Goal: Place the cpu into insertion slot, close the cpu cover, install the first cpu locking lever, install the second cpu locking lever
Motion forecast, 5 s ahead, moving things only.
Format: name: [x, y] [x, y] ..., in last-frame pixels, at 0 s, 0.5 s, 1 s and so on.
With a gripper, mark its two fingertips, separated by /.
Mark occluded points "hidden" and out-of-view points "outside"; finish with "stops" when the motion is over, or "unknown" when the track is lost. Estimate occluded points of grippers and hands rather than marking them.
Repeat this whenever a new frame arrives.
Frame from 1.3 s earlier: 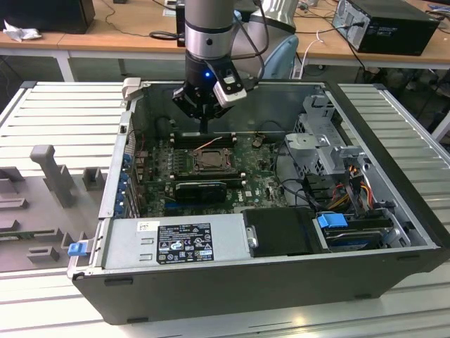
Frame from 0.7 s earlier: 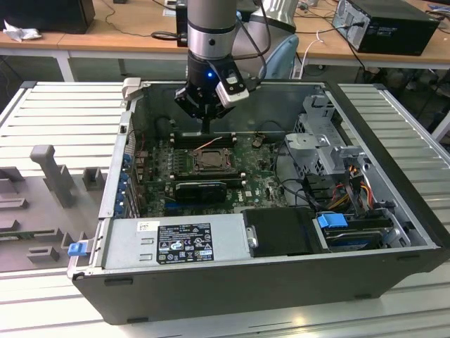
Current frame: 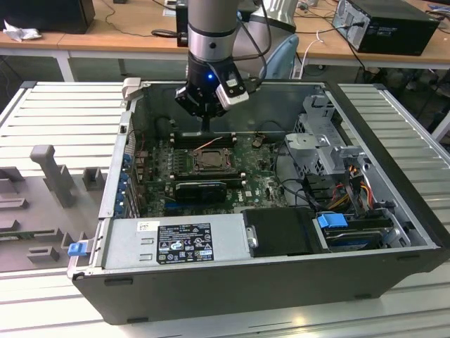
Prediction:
gripper: [206, 130]/[206, 130] [205, 134]/[205, 134] [207, 137]/[206, 137] [211, 139]/[210, 139] [213, 140]/[213, 140] [216, 143]/[216, 143] [217, 144]/[216, 144] stops

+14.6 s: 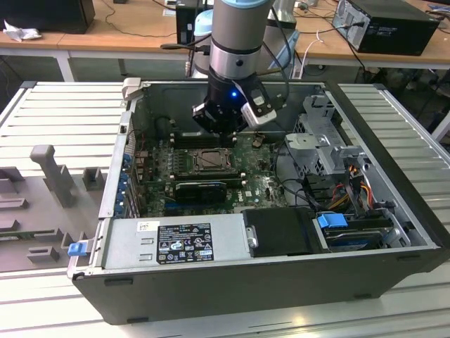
gripper: [222, 145]/[222, 145] [223, 150]/[222, 150] [223, 153]/[223, 153] [223, 155]/[223, 155] [224, 158]/[223, 158] [224, 159]/[224, 159] stops

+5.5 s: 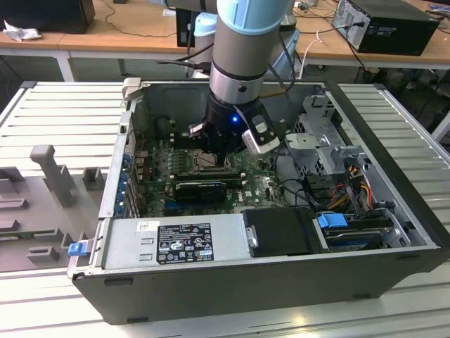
gripper: [220, 163]/[220, 163] [215, 161]/[214, 161] [210, 160]/[210, 160] [204, 159]/[204, 159] [200, 160]/[199, 160] [199, 162]/[199, 162] [202, 163]/[202, 163] [202, 165]/[202, 165] [199, 167]/[199, 167] [199, 170]/[198, 170] [197, 172]/[196, 172]

